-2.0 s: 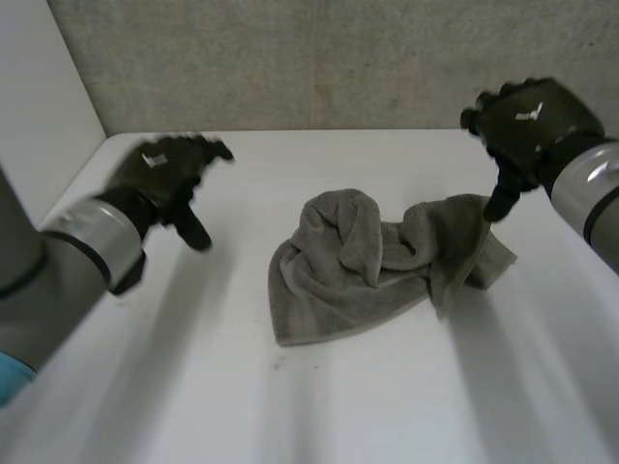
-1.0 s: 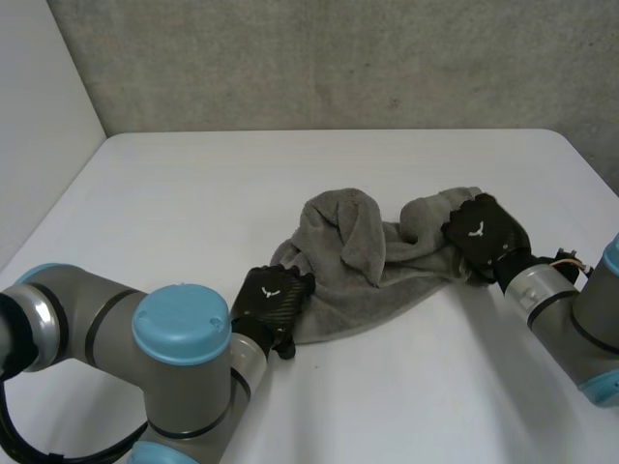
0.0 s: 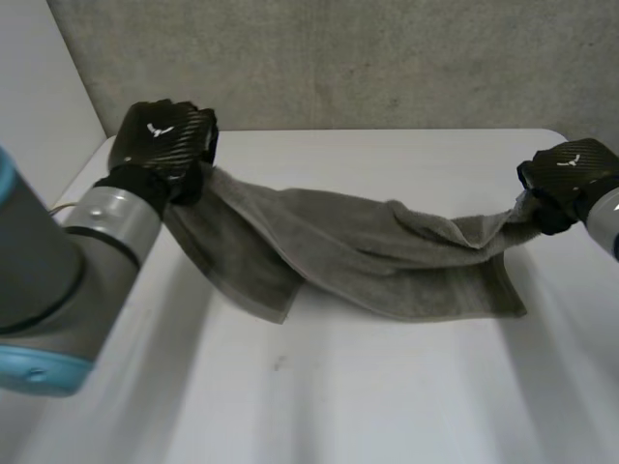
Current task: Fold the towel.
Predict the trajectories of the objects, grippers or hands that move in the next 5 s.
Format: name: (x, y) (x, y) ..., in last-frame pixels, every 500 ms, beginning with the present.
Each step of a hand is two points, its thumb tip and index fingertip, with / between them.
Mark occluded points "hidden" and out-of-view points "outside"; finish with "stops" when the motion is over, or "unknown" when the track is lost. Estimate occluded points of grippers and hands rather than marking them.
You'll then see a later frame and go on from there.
grey towel: (348, 249) (333, 266) (328, 122) (330, 247) (321, 284) (313, 313) (308, 305) (302, 298) (306, 265) (312, 150) (316, 191)
left robot hand: (192, 197)/(210, 160) (162, 208)/(177, 186) (109, 77)/(125, 49) (127, 173)/(147, 132) (142, 203)/(161, 168) (155, 228)/(173, 197) (158, 233)/(175, 204) (161, 238)/(177, 210) (159, 235)/(175, 208) (137, 146)/(154, 116) (142, 228)/(164, 192)
right robot hand: (544, 227)/(524, 186) (517, 244)/(503, 205) outside (511, 172)/(501, 121) (488, 307)/(464, 240) (471, 406)/(439, 330) (482, 362)/(457, 302) (493, 317)/(475, 274) (506, 265)/(492, 226) (512, 142)/(497, 103) (499, 211)/(479, 172)

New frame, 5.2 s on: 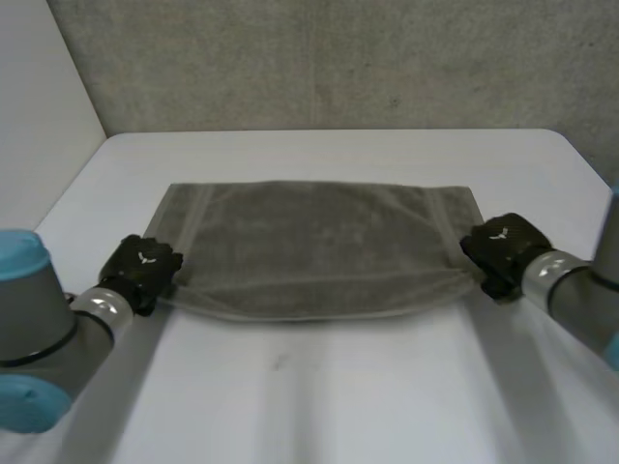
grey towel: (317, 249) (339, 282) (341, 278) (343, 274) (342, 273) (339, 273) (406, 283) (331, 282) (335, 286) (308, 289) (295, 295)
left robot hand: (152, 305)/(177, 268) (132, 262)/(158, 222) (152, 240)/(177, 188) (172, 218)/(196, 155) (166, 253)/(194, 180) (168, 275)/(197, 193) (161, 270)/(192, 185) (168, 250)/(194, 158) (239, 294)/(268, 210) (190, 282)/(213, 189) (218, 280)/(240, 186)
right robot hand: (488, 290)/(466, 251) (534, 288)/(510, 253) (525, 250)/(511, 198) (516, 212)/(513, 143) (523, 276)/(512, 216) (544, 309)/(530, 271) (608, 228)/(597, 186) (263, 313)/(230, 276) (403, 329)/(381, 282) (313, 338)/(287, 300) (304, 315)/(281, 254)

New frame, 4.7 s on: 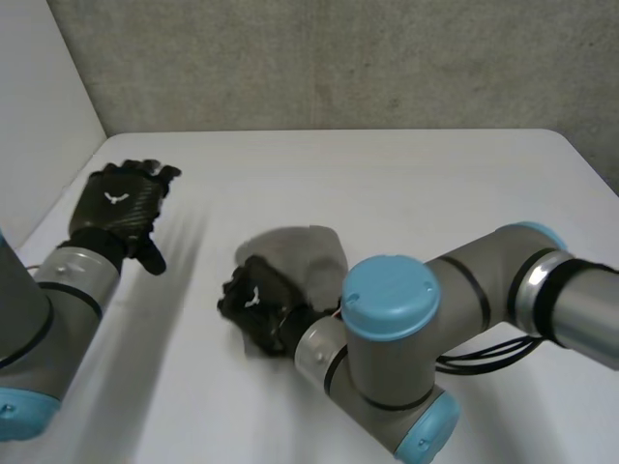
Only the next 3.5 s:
grey towel: (294, 290) (295, 298) (290, 300) (287, 298) (302, 274) (373, 154) (362, 84) (340, 217)
left robot hand: (158, 270)/(178, 172) (258, 286)/(281, 195) (237, 325)/(263, 238) (126, 181)/(133, 53) (139, 163)/(145, 27) (164, 164)/(179, 29) (169, 164)/(186, 29) (172, 166)/(189, 31)
right robot hand: (251, 339)/(221, 305) (339, 299)/(320, 219) (333, 299)/(310, 221) (471, 152)/(484, 43) (482, 164)/(492, 58) (473, 165)/(476, 60) (469, 168)/(470, 63) (470, 168)/(470, 61)
human hand: outside outside outside outside (376, 193)/(365, 188) (392, 35)/(377, 31) outside outside

